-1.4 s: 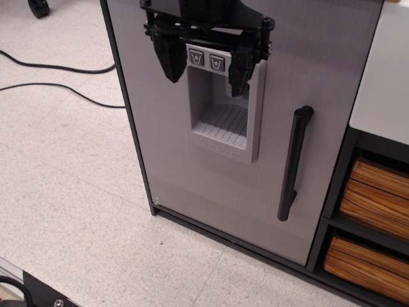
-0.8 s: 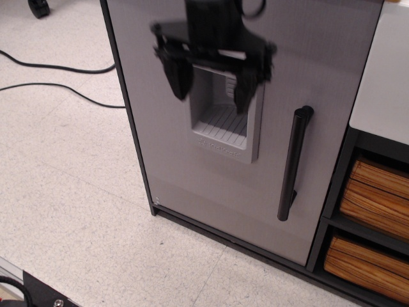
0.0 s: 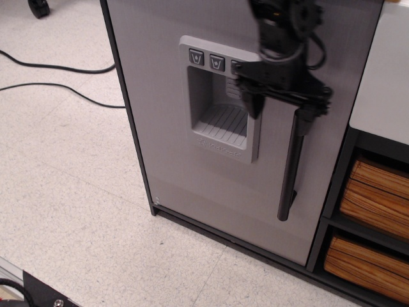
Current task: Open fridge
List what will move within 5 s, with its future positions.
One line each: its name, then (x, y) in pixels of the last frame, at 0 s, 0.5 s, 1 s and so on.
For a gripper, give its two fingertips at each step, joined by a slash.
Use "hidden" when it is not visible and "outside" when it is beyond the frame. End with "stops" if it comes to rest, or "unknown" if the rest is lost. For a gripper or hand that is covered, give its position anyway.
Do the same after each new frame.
grey toy fridge door with black handle: (237, 114) (237, 114) (237, 114) (226, 128) (212, 141) (218, 136) (222, 132) (223, 131) (224, 130) (202, 135) (180, 139)
black robot gripper: (255, 118)/(302, 135) (272, 122)/(305, 133) (289, 125)/(309, 131) (256, 147)/(275, 156) (206, 142)/(231, 155) (166, 171)/(214, 200) (239, 218)/(286, 256) (328, 219)/(379, 256) (368, 199)/(408, 229) (305, 179)/(345, 205) (241, 159)/(282, 181)

